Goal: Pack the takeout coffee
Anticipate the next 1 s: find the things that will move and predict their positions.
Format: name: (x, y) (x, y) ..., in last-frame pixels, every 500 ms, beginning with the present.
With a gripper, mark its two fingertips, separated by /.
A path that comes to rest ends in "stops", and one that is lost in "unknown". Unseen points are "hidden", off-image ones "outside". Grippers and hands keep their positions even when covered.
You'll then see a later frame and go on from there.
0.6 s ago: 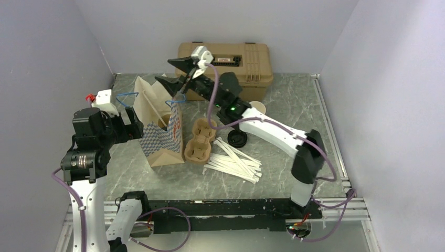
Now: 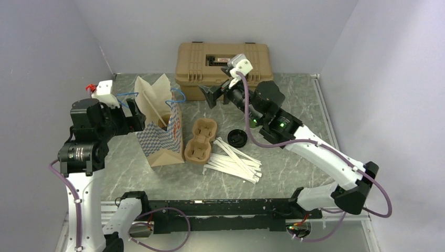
robot's left gripper: (121, 119)/(145, 116) (129, 112)/(152, 111) (127, 113)/(151, 112)
robot's right gripper: (199, 85)/(221, 68) (242, 114)/(264, 104) (263, 123)/(285, 118)

